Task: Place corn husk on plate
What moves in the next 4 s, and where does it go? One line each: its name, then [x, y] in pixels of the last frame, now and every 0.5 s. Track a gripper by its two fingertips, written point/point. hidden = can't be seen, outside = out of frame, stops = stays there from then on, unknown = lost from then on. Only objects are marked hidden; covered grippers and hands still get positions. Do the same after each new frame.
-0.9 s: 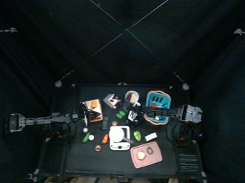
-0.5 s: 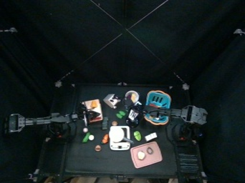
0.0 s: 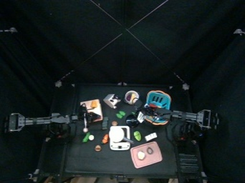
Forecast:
white slotted spatula: [142, 115] [147, 115] [151, 115] [156, 114] [157, 127] [158, 140] [160, 144] [160, 147] [160, 147]
robot's right gripper: [132, 116]/[134, 113] [142, 112]/[143, 110] [147, 109]/[148, 108] [144, 114]/[145, 112] [144, 140]/[145, 138] [151, 148]/[152, 146] [152, 146]/[154, 145] [152, 148]/[154, 146] [152, 149]/[155, 147]

